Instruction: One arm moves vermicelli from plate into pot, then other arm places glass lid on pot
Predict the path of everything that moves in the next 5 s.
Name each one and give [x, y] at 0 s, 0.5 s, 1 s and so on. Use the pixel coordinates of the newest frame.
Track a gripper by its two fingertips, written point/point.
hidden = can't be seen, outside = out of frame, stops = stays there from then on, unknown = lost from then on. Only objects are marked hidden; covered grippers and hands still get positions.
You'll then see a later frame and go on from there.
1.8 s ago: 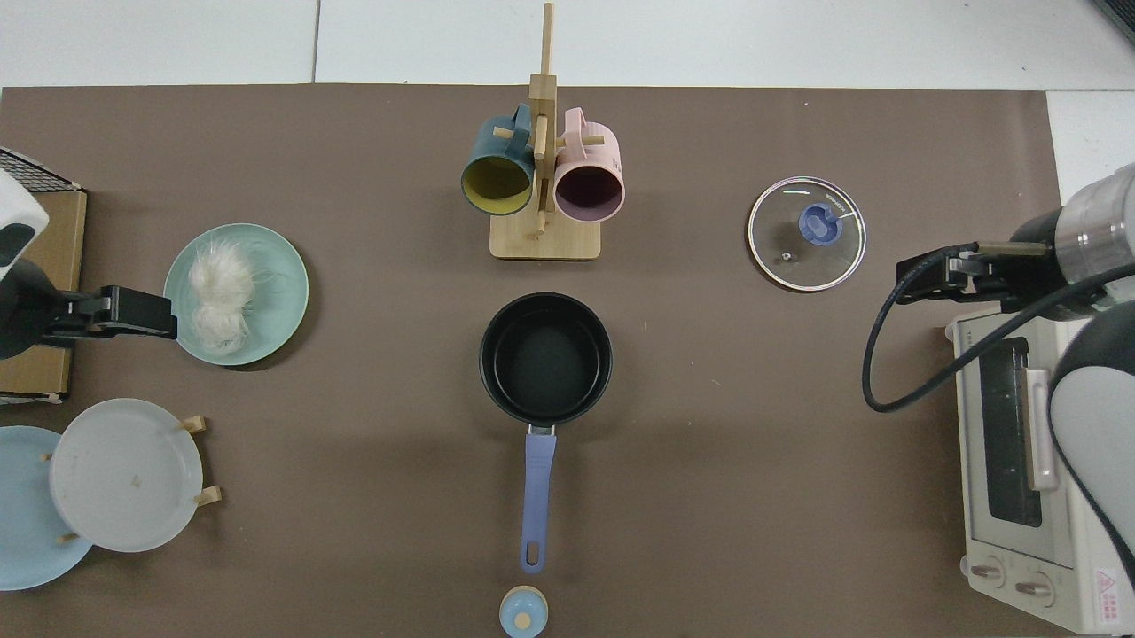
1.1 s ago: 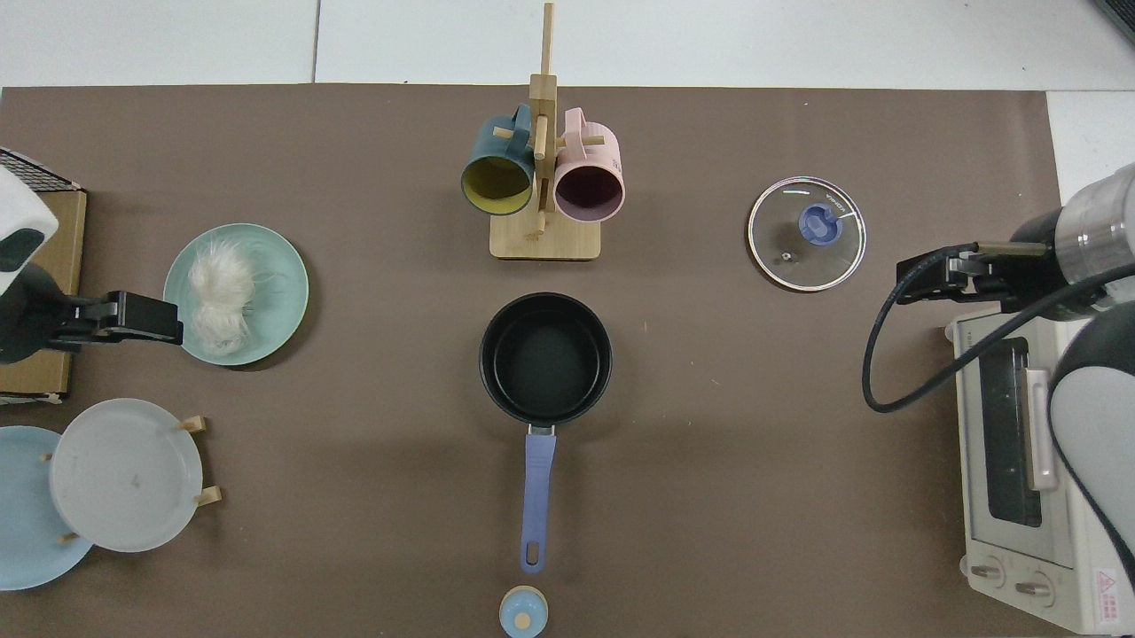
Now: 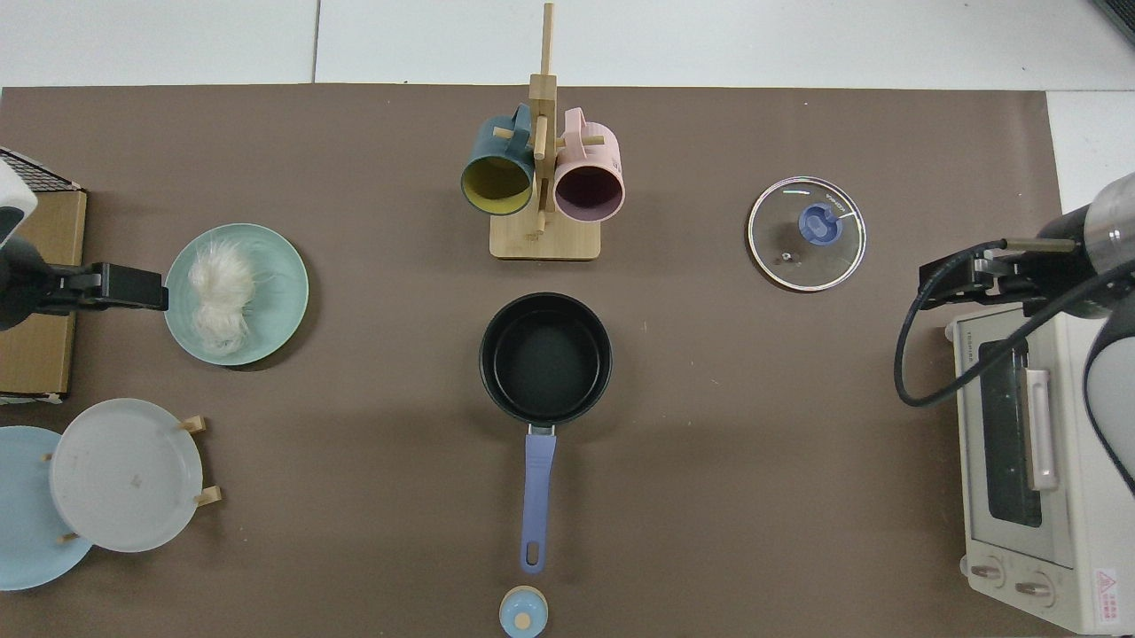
white vermicelli bundle: [220, 296] [220, 296] [220, 296] [220, 296] [220, 296] [214, 293] [266, 295] [422, 339] [531, 371] [549, 370] [553, 367]
glass lid with blue knob: [807, 234] [807, 234] [807, 234] [807, 234] [807, 234] [807, 234] [807, 234] [807, 234] [807, 234] [811, 225] [832, 223]
robot's left gripper: [161, 300]/[68, 306] [207, 243]/[127, 246] [228, 257]/[158, 255] [252, 280]/[186, 280] [256, 287]/[193, 292] [245, 288]/[211, 291] [252, 266]/[220, 273] [474, 325]/[440, 334] [551, 353]/[521, 359] [565, 350]/[538, 356] [570, 353]/[537, 360]
robot's right gripper: [1028, 309]/[929, 301] [961, 234]/[874, 230] [903, 195]/[831, 195] [874, 188]/[807, 190] [859, 190]/[795, 192] [852, 199]/[789, 202] [850, 210]/[788, 213] [852, 219]/[790, 222] [841, 221]/[798, 223] [842, 216]/[799, 217] [870, 204]/[823, 206]

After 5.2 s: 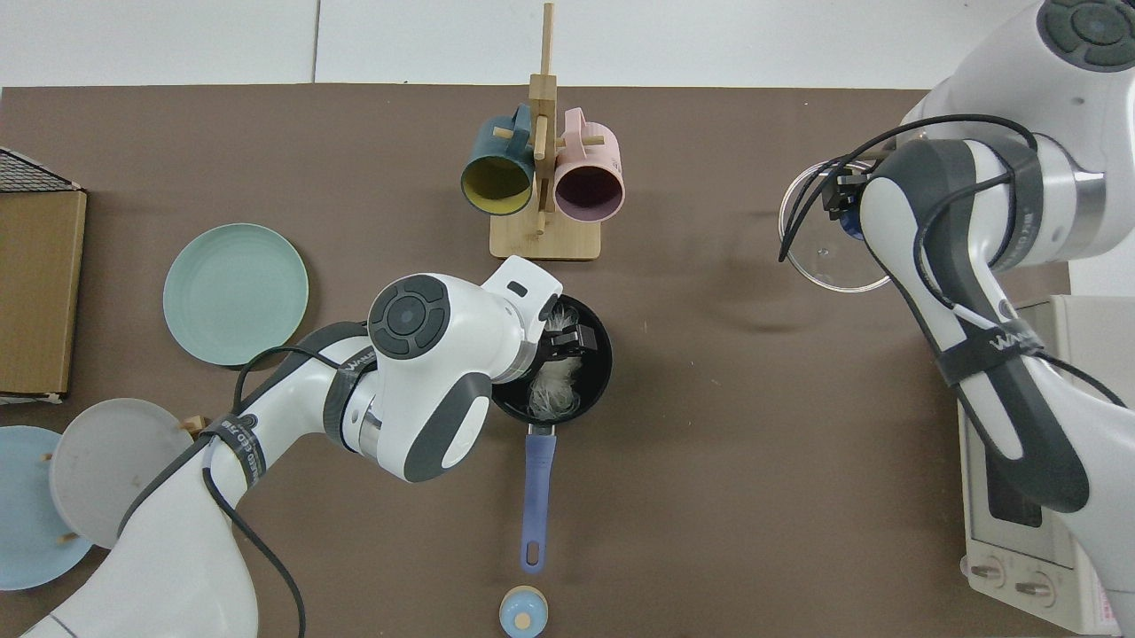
glass lid with blue knob: [844, 227] [821, 261] [706, 300] hidden [541, 356] [536, 359] [541, 360] stops
robot's left gripper: [581, 350]/[527, 362] [535, 311]/[464, 327] [394, 298]/[308, 307] [205, 316]/[107, 320] [171, 318]/[72, 323] [166, 279]/[68, 286] [163, 263]/[65, 270] stops
robot's right gripper: [887, 211]/[837, 213] [905, 242]/[852, 242] [768, 277]/[713, 272] [611, 341]/[560, 333] [572, 349]/[523, 339] [564, 359]/[516, 351] [569, 358]/[521, 350] [573, 357]/[525, 349] [575, 354]/[528, 346] [583, 354]/[516, 343] [602, 340]/[530, 326]

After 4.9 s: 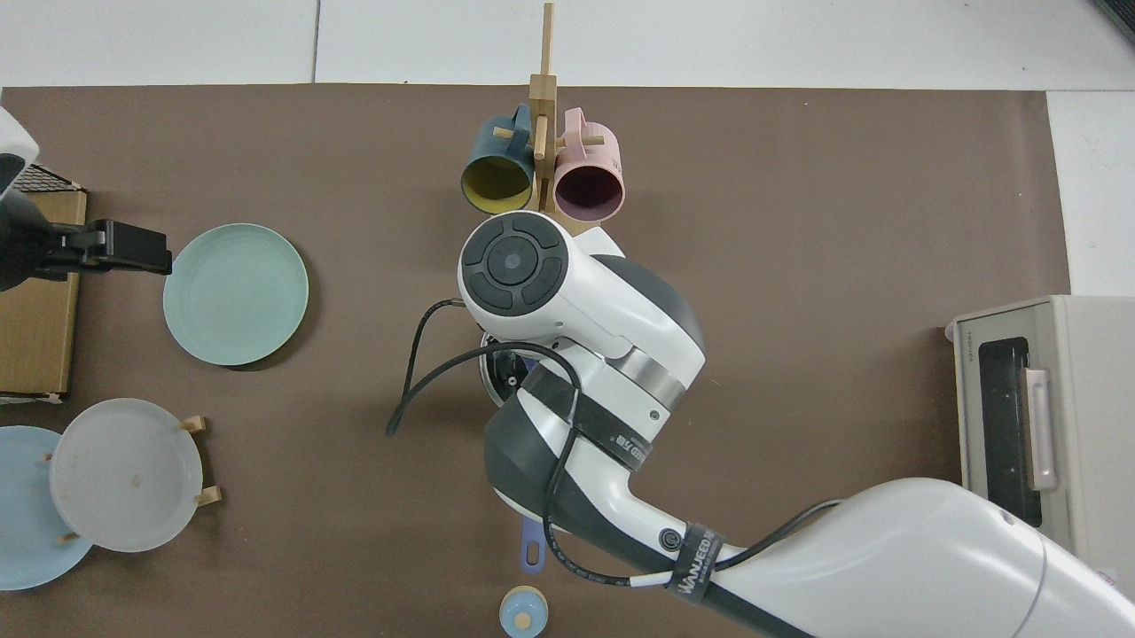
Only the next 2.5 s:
robot's right gripper: [591, 343]/[521, 330] [664, 330]/[579, 323] [880, 278]/[776, 272] [987, 270]/[884, 266] [1027, 313]/[927, 313] [1022, 322]/[922, 322]

